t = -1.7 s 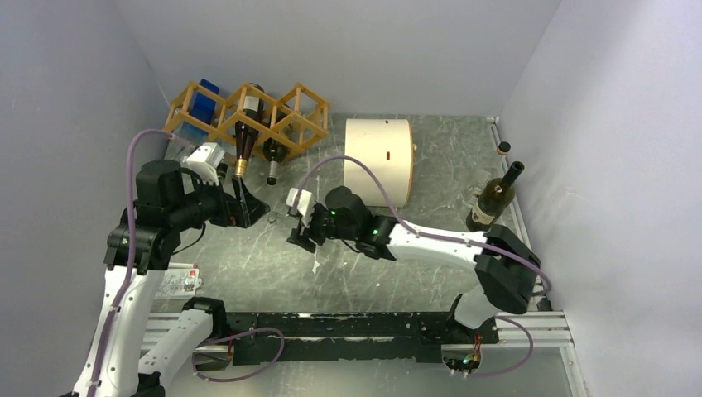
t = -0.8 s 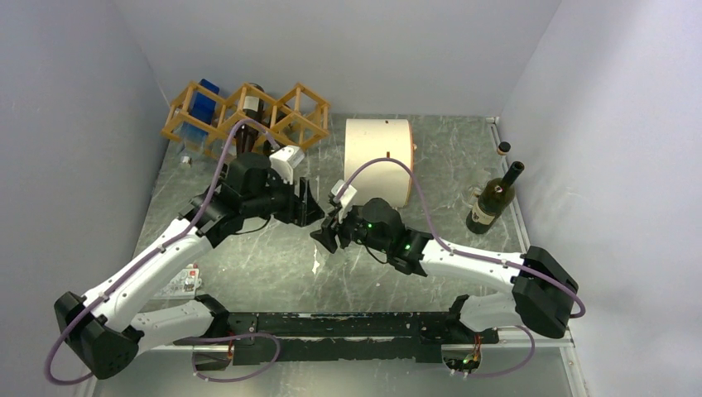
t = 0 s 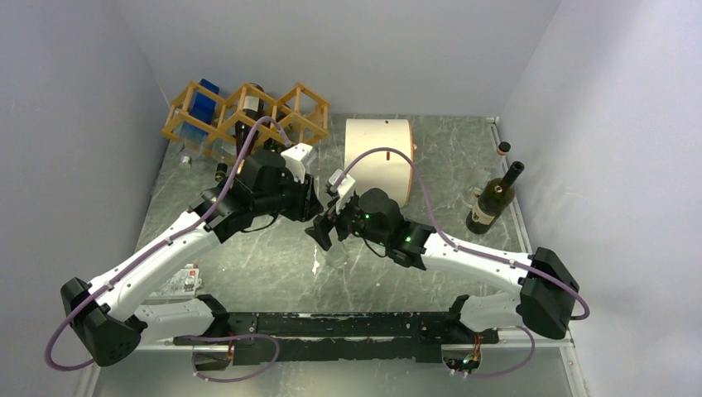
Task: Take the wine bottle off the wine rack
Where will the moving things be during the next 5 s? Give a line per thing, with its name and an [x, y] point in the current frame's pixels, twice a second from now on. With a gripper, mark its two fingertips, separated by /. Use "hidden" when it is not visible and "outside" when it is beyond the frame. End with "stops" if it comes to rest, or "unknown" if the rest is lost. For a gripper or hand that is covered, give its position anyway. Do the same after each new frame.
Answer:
clear empty glass bottle: [329, 229] [334, 229] [345, 231] [403, 216] [435, 183] [435, 153] [436, 137] stops
robot's left gripper: [315, 204]/[322, 208] [314, 205]/[322, 208] [288, 172]/[316, 188] [264, 135]/[299, 154] [246, 146]/[283, 160] [242, 145]/[279, 159] [239, 144]/[277, 157] [238, 145]/[276, 157] [239, 145]/[277, 157] [244, 147]/[281, 159] [233, 147]/[269, 153]
robot's right gripper: [306, 229]/[327, 204] [308, 231]/[322, 213] [327, 226]/[342, 212] [392, 206]/[414, 203] [439, 175]/[460, 180] [437, 148]/[456, 153] [432, 119]/[450, 123] [427, 122]/[445, 126] [422, 120]/[450, 125] [432, 106]/[464, 113] [412, 138]/[442, 135]

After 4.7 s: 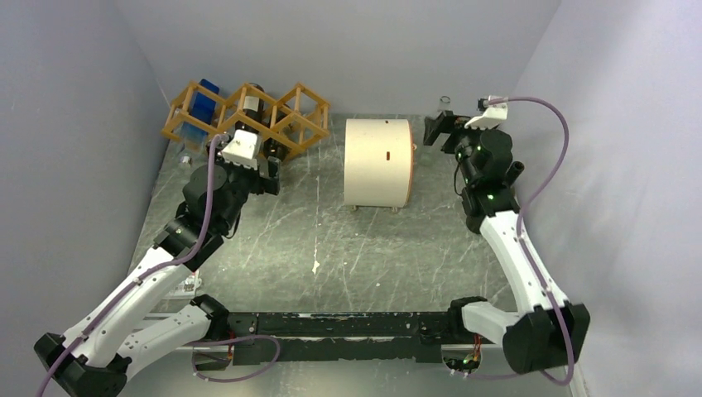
gold-foil wine bottle: [248, 125] [248, 125] [248, 125] [248, 125] [248, 125] [247, 131] [244, 146] [240, 161] [238, 184] [247, 197] [258, 209]
robot's left gripper: [241, 149]/[278, 159] [219, 150]/[253, 149] [217, 164]/[242, 155] [236, 171]/[252, 163] [242, 168]/[254, 162] [247, 167]/[253, 164] [243, 176]/[250, 174] [242, 197]/[247, 194] [243, 214]/[247, 208] [233, 217]/[239, 211] [231, 219]/[238, 215]
robot's right gripper: [427, 118]/[460, 121] [358, 169]/[385, 156] [324, 203]/[350, 185] [330, 203]/[357, 184] [330, 202]/[357, 183] [329, 204]/[356, 184] [330, 205]/[357, 186] [325, 208]/[350, 188] [315, 209]/[339, 187] [298, 213]/[320, 189] [262, 231]/[277, 201]

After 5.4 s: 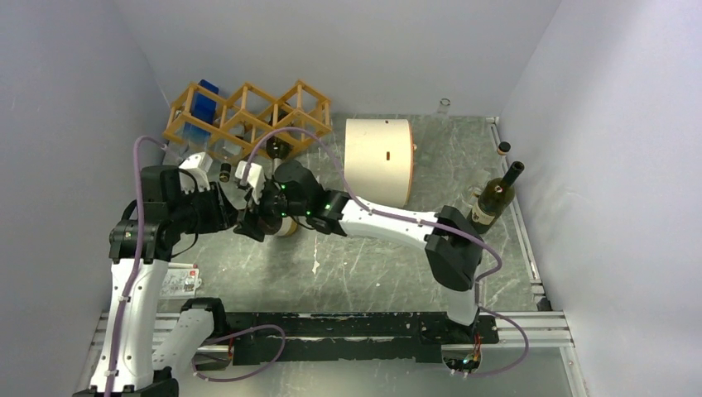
gold-foil wine bottle: [267, 219] [267, 226] [275, 230] [334, 244] [395, 240] [426, 216] [437, 189] [434, 172] [435, 162] stops
robot's left gripper: [233, 216]/[241, 214] [229, 210]/[242, 211] [197, 165]/[233, 171] [204, 164]/[237, 165] [223, 139]/[252, 140] [224, 147]/[252, 149] stops
robot's right gripper: [234, 231]/[243, 200] [227, 226]/[233, 208] [247, 221]/[256, 205] [315, 231]/[327, 219] [386, 222]/[402, 214] [418, 183]/[438, 180] [438, 157]/[455, 157] [431, 145]/[447, 146] [441, 131]/[456, 134] stops

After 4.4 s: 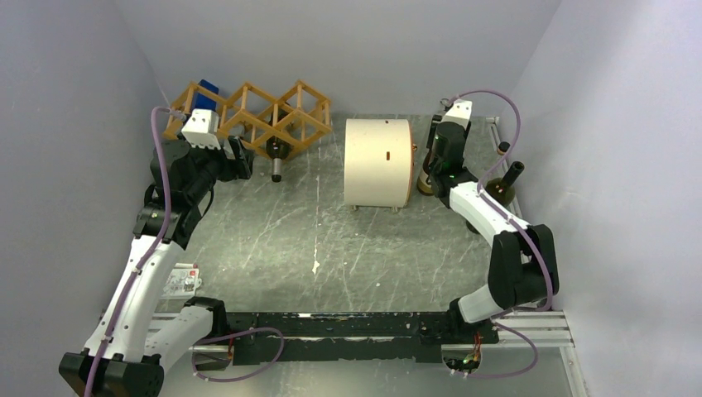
dark green wine bottle: [280, 141] [280, 141] [280, 141] [280, 141] [280, 141] [280, 141] [280, 141] [280, 141] [280, 144] [278, 153] [274, 165]
robot's left gripper: [224, 147]/[254, 151] [224, 148]/[254, 151] [225, 150]/[255, 153] [228, 154]/[260, 157] [235, 160]/[265, 162] [254, 176]/[278, 170] [269, 179]/[285, 172] [281, 174]/[293, 168] [283, 170]/[289, 167] [282, 181]/[287, 178] [272, 194]/[277, 191]
robot's right gripper: [442, 129]/[456, 132] [441, 129]/[456, 132] [444, 113]/[473, 121] [434, 124]/[467, 125] [397, 145]/[427, 137] [343, 179]/[370, 159] [368, 179]/[400, 159] [368, 184]/[399, 164] stops

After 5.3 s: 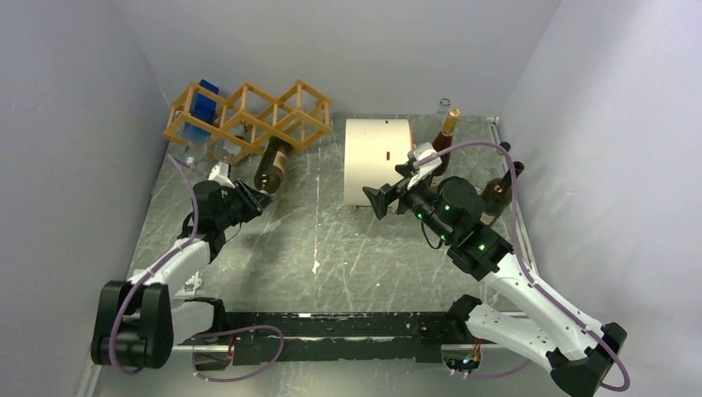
dark green wine bottle: [271, 171] [276, 189] [280, 202] [277, 195] [274, 203] [270, 214] [267, 218] [272, 223] [291, 228] [347, 230] [408, 229]
wooden wine rack: [249, 121] [236, 118] [221, 116] [202, 114] stops
blue square bottle: [200, 117] [190, 126] [178, 136] [162, 145] stops
clear bottle with black cap: [230, 147] [223, 146] [213, 145] [197, 147] stops
robot's left gripper: [268, 201]/[274, 198] [266, 217]/[271, 213] [262, 221]/[268, 217] [257, 202]/[264, 200] [250, 201]/[258, 199] [243, 208]/[251, 208] [241, 212]/[250, 212] [242, 213]/[250, 213] [240, 194]/[265, 201] [232, 151]/[260, 158] [236, 136]/[263, 142]
robot's right gripper: [364, 187]/[395, 166] [347, 187]/[376, 164] [332, 184]/[361, 161] [335, 177]/[366, 156] [320, 181]/[347, 151] [272, 221]/[287, 187] [253, 234]/[264, 201] [246, 229]/[256, 203] [267, 233]/[282, 210] [331, 225]/[354, 208] [392, 219]/[422, 215]

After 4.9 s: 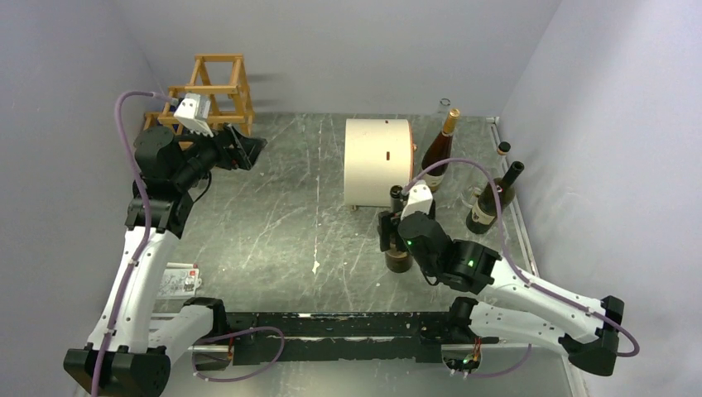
dark green wine bottle: [397, 235] [430, 213] [435, 194] stops
wooden wine rack: [202, 114] [202, 114] [202, 114] [202, 114] [202, 114] [202, 114] [202, 114] [202, 114] [208, 112] [238, 111] [240, 111]
blue square bottle: [162, 145] [162, 145] [162, 145] [162, 145] [162, 145] [162, 145] [162, 145] [162, 145] [170, 146] [198, 144] [201, 144]
clear bottle with black cap: [197, 147] [197, 147] [197, 147] [197, 147] [197, 147] [197, 147] [197, 147] [197, 147] [207, 149] [235, 150] [237, 150]
robot's left gripper: [238, 134]/[264, 140] [231, 141]/[261, 148] [227, 139]/[260, 147] [227, 139]/[261, 148] [229, 144]/[263, 152] [233, 152]/[266, 157] [224, 120]/[245, 118] [234, 105]/[253, 108] [250, 100]/[256, 101] [285, 98]/[297, 102] [248, 116]/[281, 124]
robot's right gripper: [381, 225]/[410, 217] [429, 189]/[459, 195] [425, 170]/[453, 177] [428, 173]/[454, 181] [425, 174]/[457, 183] [420, 173]/[453, 180] [406, 183]/[438, 179] [412, 188]/[444, 183] stops

